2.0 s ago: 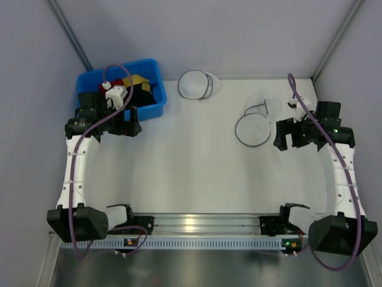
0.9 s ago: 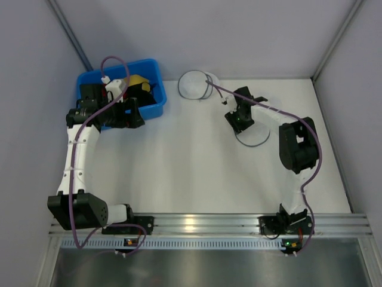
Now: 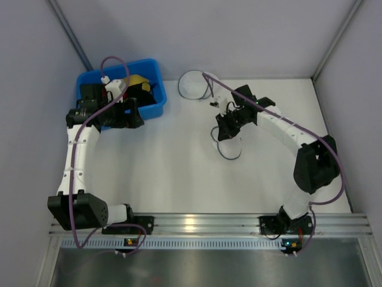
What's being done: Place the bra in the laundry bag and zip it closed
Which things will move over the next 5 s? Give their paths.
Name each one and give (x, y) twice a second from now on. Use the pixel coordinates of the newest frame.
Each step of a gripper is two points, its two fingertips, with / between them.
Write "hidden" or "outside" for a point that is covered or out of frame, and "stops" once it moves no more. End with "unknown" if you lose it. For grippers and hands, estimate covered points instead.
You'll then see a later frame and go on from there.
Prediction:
white mesh laundry bag: (230, 136) (225, 138) (237, 144) (245, 146) (247, 146) (248, 144) (241, 144) (235, 144) (244, 143) (270, 145) (270, 145)
robot's left gripper: (124, 122)/(143, 123) (142, 126)/(157, 129) (191, 122)/(204, 129) (223, 131)/(232, 145) (226, 137)/(231, 148) (220, 129)/(220, 129) (222, 131)/(222, 131) (210, 126)/(210, 126) (192, 110)/(204, 108) (102, 74)/(120, 69) (100, 104)/(117, 101)
robot's right gripper: (219, 139)/(219, 139) (237, 131)/(237, 131) (262, 137)/(262, 137) (274, 139)/(274, 139) (277, 140)/(277, 140) (291, 144)/(291, 146) (284, 144)/(288, 146) (257, 148)/(261, 148) (266, 147)/(270, 147) (284, 145)/(296, 146) (281, 117)/(300, 112)

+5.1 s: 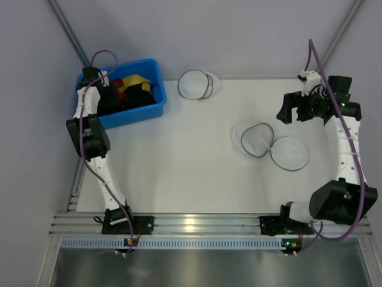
black bra: (105, 107) (105, 105) (109, 92) (117, 74) (149, 85) (188, 136) (179, 156) (174, 154) stops
red garment: (113, 90) (113, 91) (115, 95) stops
robot's left gripper: (102, 109)/(119, 107) (114, 109)/(114, 109) (106, 80)/(107, 80) (114, 69)/(115, 69) (137, 65)/(137, 65) (185, 134)/(185, 135) (176, 153)/(176, 153) (164, 151)/(166, 151) (138, 150)/(146, 151) (151, 140)/(160, 149) (193, 140)/(192, 157)
robot's right gripper: (278, 116)/(297, 111) (276, 117)/(294, 113) (275, 116)/(293, 112) (274, 116)/(292, 111) (272, 116)/(289, 111) (266, 132)/(281, 126) (258, 146)/(272, 140) (245, 149)/(256, 144) (220, 147)/(229, 141) (199, 141)/(206, 139) (226, 126)/(235, 125)

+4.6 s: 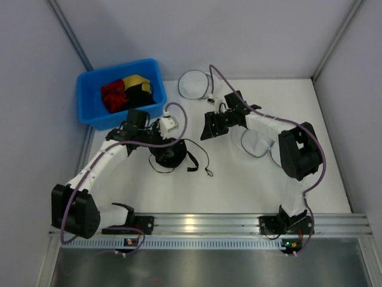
black bra: (173, 154) (172, 154) (171, 155) (168, 157) (163, 159) (161, 160) (173, 159) (180, 156) (185, 152) stops
robot's left gripper: (166, 141)/(173, 154) (198, 145)/(194, 161) (197, 151)/(197, 151) (163, 126)/(163, 126) (128, 144)/(128, 144) (132, 154)/(132, 154) (151, 167)/(151, 167) (153, 161)/(154, 174) (150, 152)/(155, 161) (171, 125)/(176, 132) (188, 129)/(190, 133)
robot's right gripper: (202, 138)/(209, 136) (227, 126)/(236, 125) (228, 128)/(237, 127) (212, 134)/(220, 131) (190, 149)/(197, 145) (181, 158)/(188, 155) (194, 156)/(194, 156) (200, 151)/(200, 151) (208, 143)/(208, 143) (208, 148)/(209, 148) (208, 148)/(208, 148)

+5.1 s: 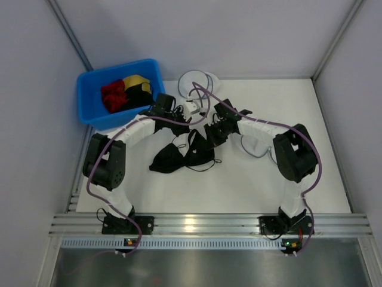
black bra: (183, 154) (188, 149) (192, 149) (191, 149) (190, 148) (192, 148) (193, 148) (191, 152) stops
robot's left gripper: (189, 131)/(189, 131) (188, 120)/(188, 120) (188, 139)/(188, 139) (188, 143)/(190, 146) (172, 126)/(180, 133) (169, 129)/(176, 136) (171, 139)/(171, 139) (157, 148)/(164, 150) (128, 144)/(138, 145) (132, 141)/(144, 142) (134, 144)/(135, 144)
robot's right gripper: (208, 148)/(208, 148) (204, 152)/(212, 147) (212, 146)/(220, 141) (210, 147)/(217, 144) (211, 149)/(212, 149) (213, 149)/(213, 149) (216, 147)/(216, 147) (219, 151)/(219, 151) stops

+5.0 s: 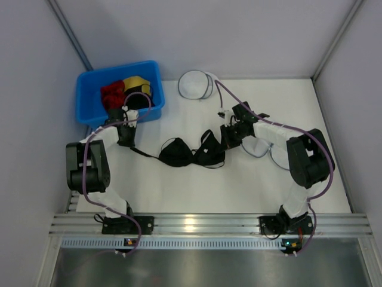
robot's left gripper: (133, 146)/(134, 146) (130, 162)/(130, 162) (139, 146)/(139, 146) (175, 141)/(175, 141) (180, 139)/(183, 140) (158, 135)/(167, 138) (175, 146)/(179, 152) (203, 148)/(202, 157) (206, 148)/(205, 152) (207, 155)/(207, 155) (206, 151)/(204, 158)

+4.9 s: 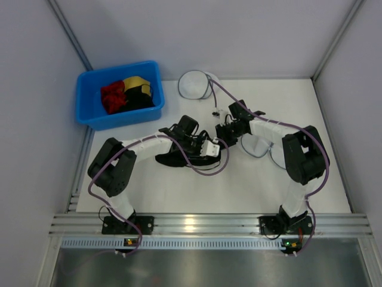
robot's left gripper: (206, 150)/(205, 158) (204, 154)/(204, 154) (206, 147)/(205, 155) (205, 154)/(205, 154) (210, 151)/(209, 157) (191, 137)/(194, 143) (155, 152)/(161, 152) (160, 159)/(163, 158) (163, 154)/(163, 154) (158, 144)/(158, 144) (195, 145)/(195, 145)
robot's right gripper: (215, 151)/(215, 151) (216, 151)/(216, 151) (216, 151)/(216, 151) (216, 151)/(216, 151) (216, 151)/(216, 151) (218, 149)/(218, 149) (217, 142)/(217, 142) (215, 144)/(215, 144) (210, 147)/(210, 147) (202, 148)/(202, 148) (197, 158)/(197, 158)

